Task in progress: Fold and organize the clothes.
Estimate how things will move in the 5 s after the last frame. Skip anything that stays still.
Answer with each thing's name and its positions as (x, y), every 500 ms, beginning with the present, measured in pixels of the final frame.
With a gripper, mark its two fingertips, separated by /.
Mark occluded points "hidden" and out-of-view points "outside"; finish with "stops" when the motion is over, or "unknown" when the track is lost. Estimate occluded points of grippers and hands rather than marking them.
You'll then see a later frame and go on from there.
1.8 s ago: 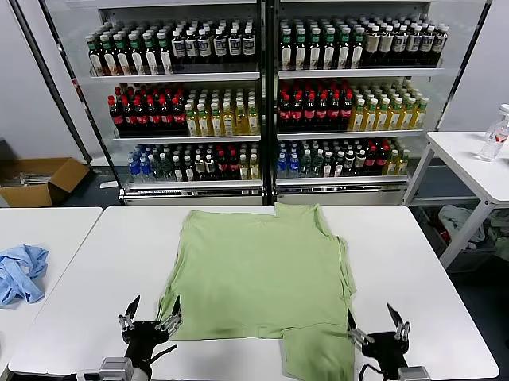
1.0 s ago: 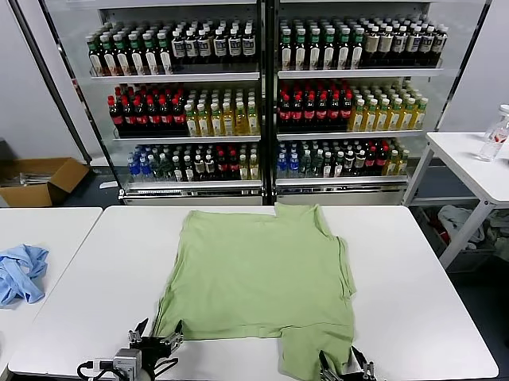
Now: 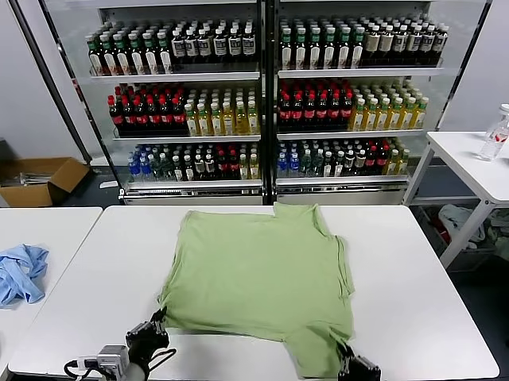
green shirt: (262, 279) (262, 267) (261, 255) (261, 253) (261, 253) (260, 254) (264, 266) (269, 286) (275, 303) stops
robot's left gripper: (164, 303)/(166, 303) (164, 275)/(166, 275) (166, 265)/(167, 265) (161, 266)/(171, 266) (150, 275)/(178, 275) (157, 279)/(172, 278) (168, 285)/(170, 285) (169, 309)/(171, 309) (158, 327)/(165, 327) (141, 304)/(169, 306) (147, 269)/(178, 269)
robot's right gripper: (342, 327)/(339, 327) (345, 291)/(342, 291) (337, 269)/(335, 270) (338, 270)/(327, 273) (355, 280)/(328, 284) (342, 290)/(331, 291) (342, 301)/(338, 301) (355, 331)/(352, 332) (381, 328)/(363, 332) (393, 289)/(357, 297) (355, 249)/(325, 254)

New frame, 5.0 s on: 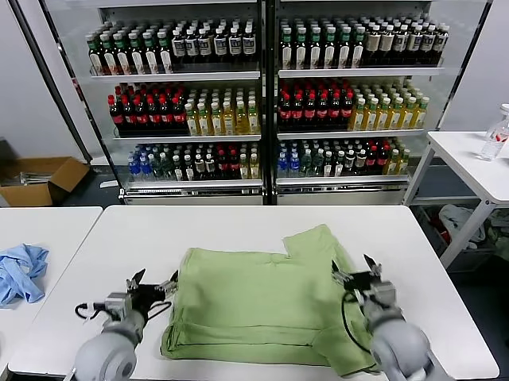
green shirt: (275, 303) (275, 303) (274, 303) (272, 303) (271, 301) (272, 301) (273, 309) (273, 319) (274, 321) (274, 321) (266, 320)
robot's left gripper: (147, 269)/(178, 269) (168, 246)/(196, 247) (184, 250)/(206, 253) (194, 254)/(201, 255) (193, 250)/(194, 250) (188, 245)/(190, 245) (190, 264)/(192, 264) (191, 291)/(194, 292) (173, 292)/(194, 295) (162, 305)/(194, 307) (175, 312)/(187, 312)
robot's right gripper: (355, 249)/(325, 254) (336, 235)/(309, 238) (330, 238)/(309, 240) (320, 242)/(314, 242) (322, 229)/(320, 229) (331, 229)/(329, 229) (343, 256)/(341, 256) (350, 287)/(345, 288) (361, 297)/(336, 301) (368, 300)/(335, 305) (370, 297)/(336, 302)

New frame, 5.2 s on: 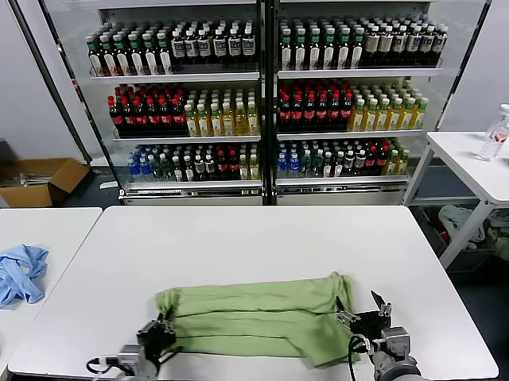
green shirt: (262, 319) (186, 308) (200, 310) (213, 311) (224, 313) (224, 313) (227, 313) (224, 312) (207, 307) (134, 281) (156, 281)
robot's left gripper: (169, 309)/(174, 309) (94, 276)/(97, 275) (152, 257)/(155, 257) (224, 271)/(227, 271) (239, 285)/(255, 283) (170, 283)/(198, 280) (177, 294)/(199, 291) (191, 294)/(196, 292) (184, 285)/(185, 284) (92, 244)/(93, 242) (165, 245)/(167, 245)
robot's right gripper: (371, 293)/(337, 298) (374, 286)/(340, 291) (380, 287)/(345, 292) (387, 289)/(351, 293) (386, 289)/(350, 294) (384, 289)/(349, 293) (389, 290)/(353, 294) (393, 291)/(357, 295) (392, 291)/(356, 295) (386, 285)/(351, 289) (396, 286)/(359, 289)

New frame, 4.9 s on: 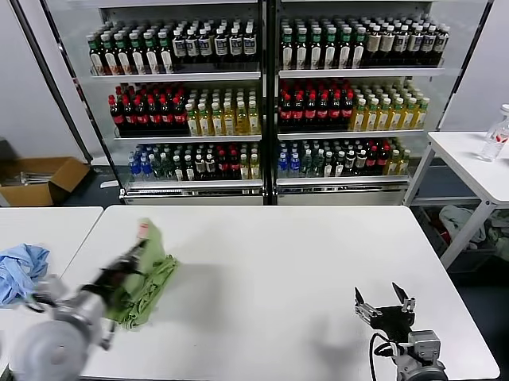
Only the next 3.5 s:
green shirt: (141, 279) (216, 291) (245, 299) (246, 299) (247, 298) (255, 294) (275, 288) (296, 281)
robot's left gripper: (139, 240)/(141, 239) (253, 263)/(254, 263) (291, 271)/(305, 271) (222, 262)/(251, 260) (173, 273)/(203, 268) (163, 274)/(195, 269) (165, 276)/(197, 271) (168, 276)/(200, 273)
robot's right gripper: (392, 286)/(356, 290) (404, 286)/(367, 289) (400, 283)/(363, 286) (345, 291)/(313, 293) (303, 294)/(277, 296) (305, 284)/(297, 285) (344, 265)/(337, 266) (375, 257)/(349, 261)

